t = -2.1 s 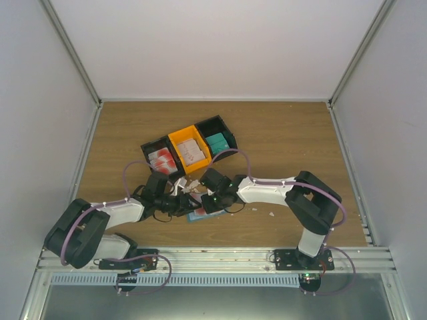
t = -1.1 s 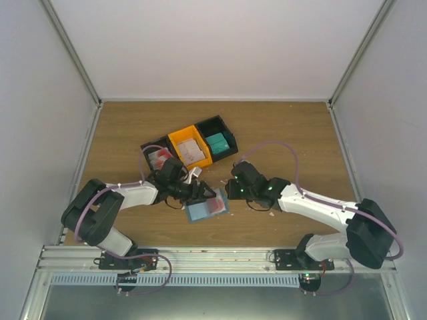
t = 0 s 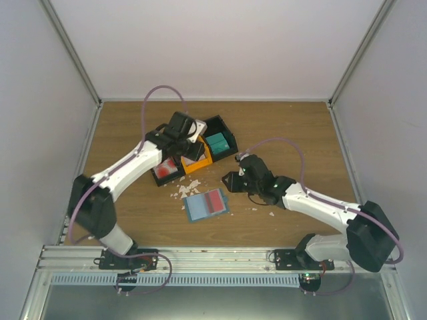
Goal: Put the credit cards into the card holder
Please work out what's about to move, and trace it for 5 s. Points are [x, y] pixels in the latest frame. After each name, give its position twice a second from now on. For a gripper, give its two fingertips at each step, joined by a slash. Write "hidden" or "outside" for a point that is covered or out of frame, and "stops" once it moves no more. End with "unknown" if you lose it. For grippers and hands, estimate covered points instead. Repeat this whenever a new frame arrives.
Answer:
white patterned credit card: [191, 151] [191, 151] [191, 151] [191, 151] [191, 151] [191, 151] hidden hidden [195, 154] [199, 141] [208, 136]
robot's left gripper: [195, 147]/[204, 151] [190, 152]/[196, 155] [192, 151]/[197, 154] [194, 153]/[199, 156] [195, 153]/[199, 155] [197, 159]/[200, 160] [196, 159]/[203, 162] [197, 162]/[201, 164] [199, 159]/[199, 159] [197, 137]/[198, 137] [206, 138]/[206, 138]
robot's right gripper: [223, 179]/[229, 179] [224, 176]/[230, 176] [220, 172]/[226, 171] [214, 168]/[221, 167] [213, 167]/[219, 166] [214, 169]/[220, 168] [215, 170]/[221, 169] [216, 171]/[223, 170] [216, 169]/[223, 169] [211, 158]/[218, 157] [216, 143]/[219, 144]

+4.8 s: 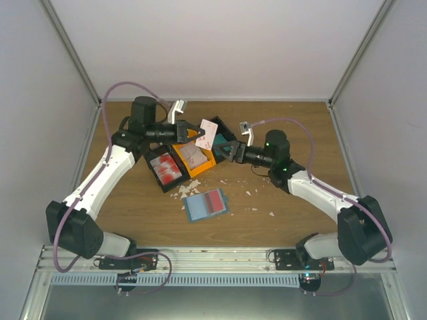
white patterned credit card: [207, 135] [209, 140] [208, 145] [210, 156] [214, 176] [212, 187] [211, 197] [208, 204] [205, 205] stops
robot's left gripper: [203, 133]/[204, 133] [206, 138]/[206, 138] [206, 142]/[206, 141] [203, 150]/[204, 148] [186, 181]/[194, 178] [183, 204]/[191, 201] [185, 207]/[192, 205] [189, 207]/[193, 206] [192, 209]/[195, 208] stops
robot's right gripper: [215, 147]/[220, 147] [217, 145]/[217, 146] [215, 148]/[215, 148] [211, 152]/[212, 152] [222, 185]/[222, 185] [217, 199]/[217, 199] [213, 201]/[214, 201] [212, 204]/[212, 204] [208, 205]/[208, 205] stops

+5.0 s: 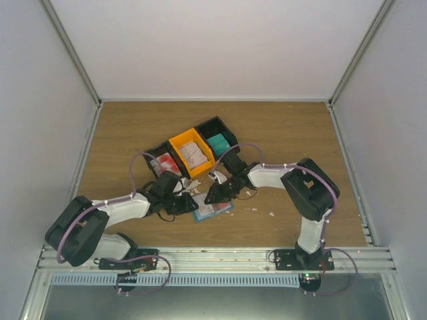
teal card holder: [211, 205] [211, 204] [212, 203] [211, 203] [213, 200] [214, 197] stops
robot's left gripper: [193, 208]/[198, 207] [191, 206]/[199, 205] [185, 205]/[195, 202] [188, 209]/[195, 207] [194, 208]/[199, 207] [201, 203]/[206, 202] [194, 203]/[200, 201] [193, 194]/[200, 193] [206, 188]/[210, 187] [205, 192]/[208, 192] [205, 192]/[208, 193]
robot's right gripper: [205, 203]/[210, 203] [212, 186]/[223, 184] [227, 190]/[235, 189] [228, 196]/[231, 196] [229, 191]/[229, 191] [217, 188]/[217, 188] [205, 198]/[206, 199] [202, 200]/[208, 201] [207, 197]/[209, 197] [222, 187]/[226, 187] [216, 190]/[224, 190]

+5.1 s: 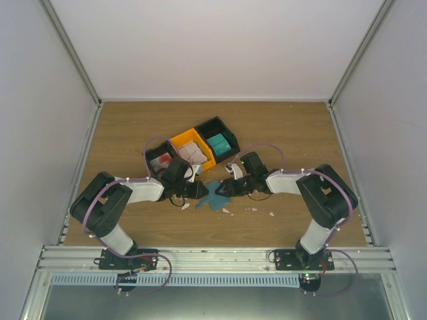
teal card holder: [216, 195] [216, 195] [232, 171] [255, 172] [250, 191] [243, 196] [238, 196] [233, 196] [232, 196] stops
robot's left gripper: [205, 193]/[208, 193] [203, 194]/[207, 194] [199, 164]/[210, 165] [195, 163]/[207, 164] [186, 150]/[200, 150] [173, 149]/[193, 147] [191, 170]/[205, 170] [206, 199]/[218, 198] [208, 200]/[219, 199] [214, 193]/[224, 193] [217, 193]/[224, 193]
robot's right gripper: [216, 193]/[222, 192] [215, 193]/[216, 193] [232, 170]/[235, 170] [269, 165]/[273, 164] [248, 194]/[251, 192] [223, 198]/[235, 194] [233, 179]/[245, 179] [248, 192]/[252, 192] [246, 193]/[247, 193] [241, 192]/[241, 192] [236, 192]/[237, 192]

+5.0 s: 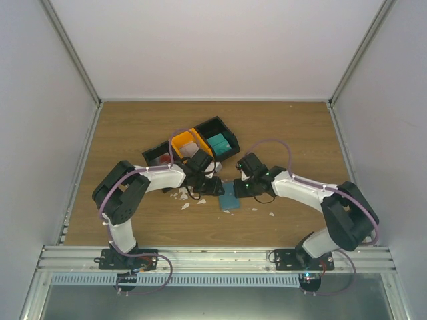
teal card holder: [229, 196] [229, 197] [230, 197] [231, 198] [231, 198] [231, 198] [230, 198] [229, 198] [229, 199] [234, 201] [237, 201]
robot's left gripper: [217, 193]/[224, 193] [218, 194]/[225, 194] [219, 194]/[225, 195] [219, 195]/[225, 195] [219, 195]/[224, 195] [219, 195]/[224, 195] [219, 195]/[223, 195] [219, 194]/[223, 194] [219, 194]/[223, 194] [219, 191]/[227, 191] [212, 185]/[223, 186]
robot's right gripper: [236, 191]/[236, 191] [231, 192]/[233, 192] [232, 192]/[233, 192] [232, 194]/[232, 194] [230, 194]/[230, 194] [229, 195]/[230, 195] [228, 196]/[228, 196] [227, 196]/[227, 196] [226, 197]/[226, 197] [237, 194]/[242, 194] [244, 182]/[262, 184]

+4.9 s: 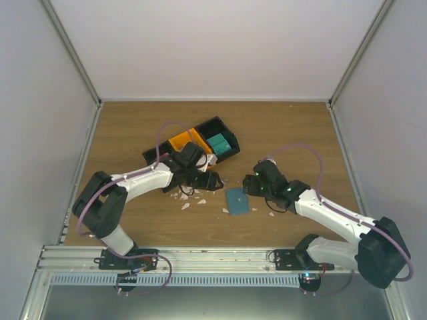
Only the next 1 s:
robot's left gripper: [211, 185]/[223, 186] [176, 153]/[199, 159] [117, 147]/[144, 152]
robot's right gripper: [244, 182]/[262, 184] [256, 165]/[281, 169] [305, 142]/[333, 151]

